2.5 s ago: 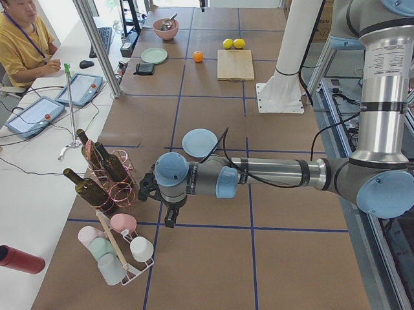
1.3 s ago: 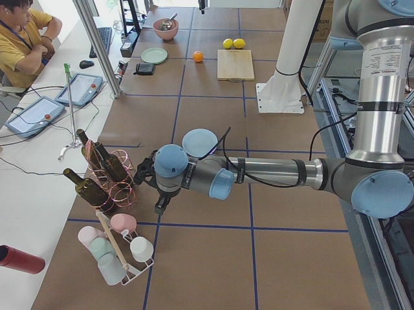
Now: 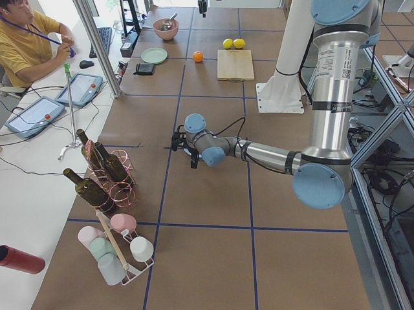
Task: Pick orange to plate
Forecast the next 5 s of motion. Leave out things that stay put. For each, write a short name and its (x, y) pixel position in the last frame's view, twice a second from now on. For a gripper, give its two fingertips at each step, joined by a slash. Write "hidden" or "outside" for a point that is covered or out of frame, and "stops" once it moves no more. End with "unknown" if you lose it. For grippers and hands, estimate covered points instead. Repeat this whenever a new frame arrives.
light blue plate: (200, 143) (200, 143) (200, 143) (200, 143) (198, 126) (197, 106) (205, 94) stops
left gripper: (193, 168)/(195, 162) (194, 167)/(195, 161) (195, 166)/(196, 160) (194, 161)/(195, 158) (192, 142)/(193, 139) (191, 120)/(191, 118) (200, 108)/(200, 105) (202, 108)/(202, 105) (204, 108)/(204, 105) stops
right gripper: (203, 17)/(205, 17) (203, 18)/(205, 17) (204, 18)/(206, 17) (204, 18)/(206, 17) (204, 18)/(206, 18) (204, 19)/(206, 18) (203, 20)/(205, 20) (202, 23)/(204, 22) (200, 25)/(202, 24) (199, 32)/(201, 30) (199, 42)/(200, 40)

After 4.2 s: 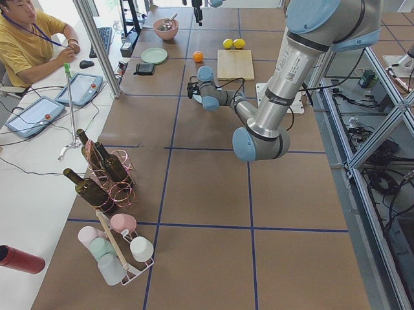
right gripper: (199, 26)/(201, 25) (199, 36)/(200, 34) (199, 47)/(199, 44) (199, 56)/(199, 53) (199, 59)/(198, 55) (199, 60)/(197, 56) (198, 61)/(197, 56) (200, 67)/(199, 62) (203, 78)/(202, 73) (206, 89)/(205, 84) (207, 93)/(206, 88)

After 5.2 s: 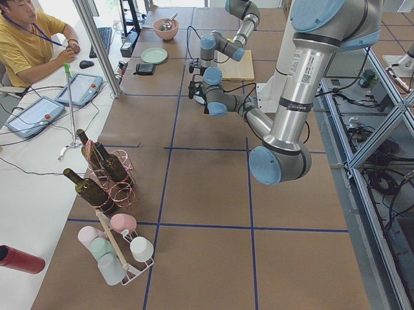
left gripper: (206, 114)/(207, 109) (203, 116)/(204, 111) (200, 118)/(201, 113) (170, 148)/(173, 142) (148, 175)/(151, 170) (153, 193)/(157, 189) (158, 207)/(163, 203) (163, 216)/(167, 212) (167, 225)/(171, 220) (170, 228)/(173, 223) (171, 227)/(173, 222)
right gripper: (207, 94)/(206, 89) (205, 84)/(205, 80) (203, 74)/(204, 71) (198, 49)/(199, 47) (195, 27)/(196, 25) (198, 15)/(200, 14) (200, 9)/(202, 8) stops

